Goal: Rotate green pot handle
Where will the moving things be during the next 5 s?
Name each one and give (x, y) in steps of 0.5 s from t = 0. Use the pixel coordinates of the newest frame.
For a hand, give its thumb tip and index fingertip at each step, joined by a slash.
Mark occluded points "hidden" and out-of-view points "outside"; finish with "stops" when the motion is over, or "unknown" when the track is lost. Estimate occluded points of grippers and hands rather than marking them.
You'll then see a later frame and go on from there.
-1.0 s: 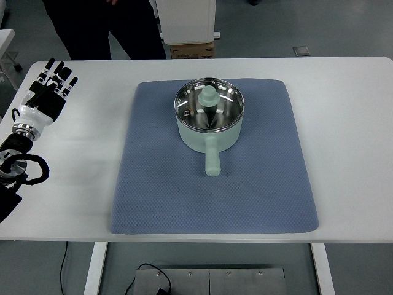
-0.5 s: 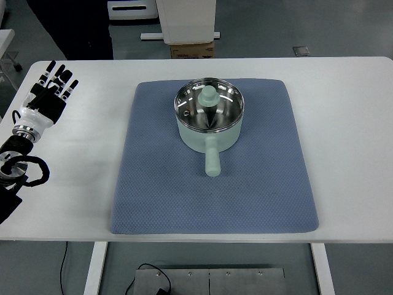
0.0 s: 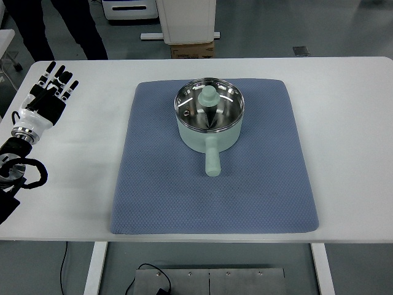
green pot with lid: (210, 120) (210, 120) (210, 120) (210, 120) (210, 120) (209, 120) (206, 120) (206, 119) (204, 119) stops
black and white robot hand: (69, 74)/(77, 82) (57, 26)/(65, 30) (183, 16)/(196, 5) (239, 135)/(253, 112) (224, 169)/(234, 147) (213, 184)/(221, 160) (200, 185)/(207, 160) (189, 184)/(197, 157) (177, 178)/(185, 153) (159, 173)/(167, 150) (144, 163)/(150, 141)

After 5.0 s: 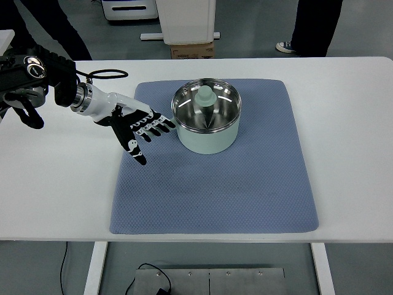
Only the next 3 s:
black and white robot hand: (144, 163)/(150, 141) (134, 151)/(137, 127) (162, 116)/(169, 93) (154, 50)/(162, 41) (105, 14)/(117, 21) (57, 26)/(72, 44) (60, 47)/(76, 62)

